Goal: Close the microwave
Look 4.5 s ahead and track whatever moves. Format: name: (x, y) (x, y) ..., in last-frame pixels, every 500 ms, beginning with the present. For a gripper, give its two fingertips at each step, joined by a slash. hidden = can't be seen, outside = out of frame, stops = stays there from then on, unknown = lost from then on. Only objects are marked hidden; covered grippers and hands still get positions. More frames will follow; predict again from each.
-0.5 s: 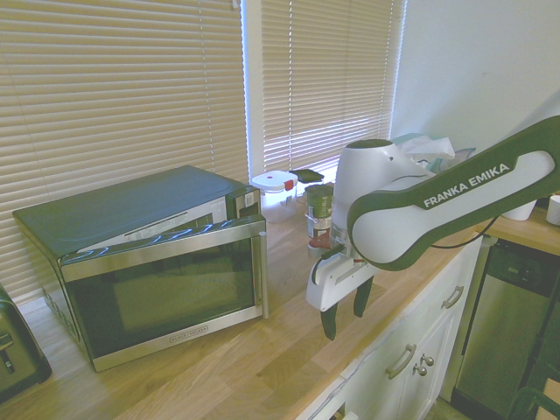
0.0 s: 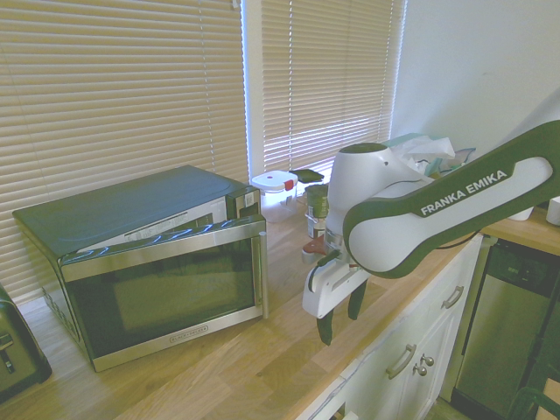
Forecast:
microwave door: (170, 292) (170, 292) (170, 292) (169, 291) (166, 285) (161, 280) (157, 278) stops
robot gripper: (327, 344)/(353, 318) (289, 331)/(318, 304) (250, 319)/(283, 289) (216, 303)/(252, 273) (201, 272)/(237, 251) (186, 252)/(223, 236) (183, 247)/(221, 230) (192, 249)/(230, 232) (234, 270)/(266, 252) (292, 294)/(318, 273)

